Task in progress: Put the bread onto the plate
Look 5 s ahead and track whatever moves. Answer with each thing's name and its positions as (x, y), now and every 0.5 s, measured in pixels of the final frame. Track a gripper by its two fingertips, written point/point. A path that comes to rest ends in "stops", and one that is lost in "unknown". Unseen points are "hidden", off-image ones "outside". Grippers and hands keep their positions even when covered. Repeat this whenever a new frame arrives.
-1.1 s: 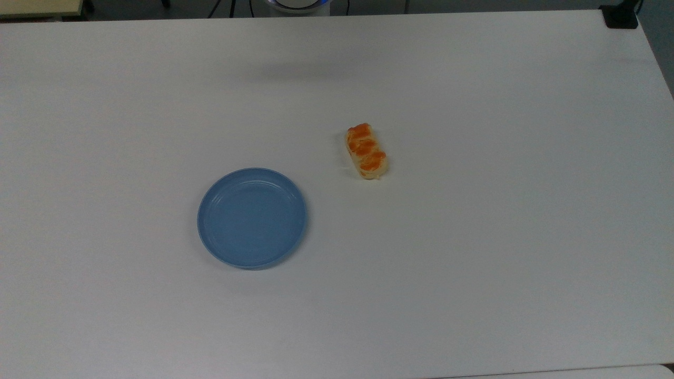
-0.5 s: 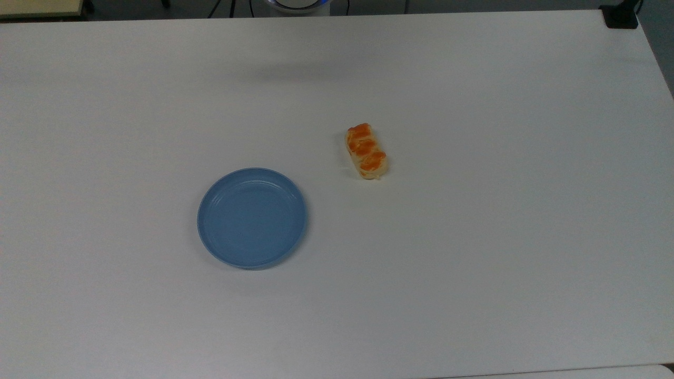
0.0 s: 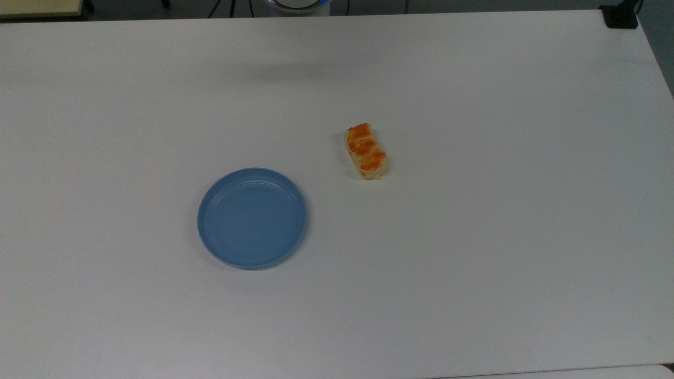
golden bread roll: (366, 152) (366, 152) (366, 152) (366, 152) (366, 152) (366, 152) (366, 150) (325, 154) (252, 186) (250, 214) (255, 220)
black two-finger gripper: outside outside (253, 71)/(317, 68) (326, 114)/(380, 105) (349, 147)/(396, 136) (353, 160)/(392, 149) (354, 158)/(384, 148) (312, 160)/(342, 153) (238, 190)/(271, 186) (231, 214)/(271, 211) (230, 212)/(285, 208)

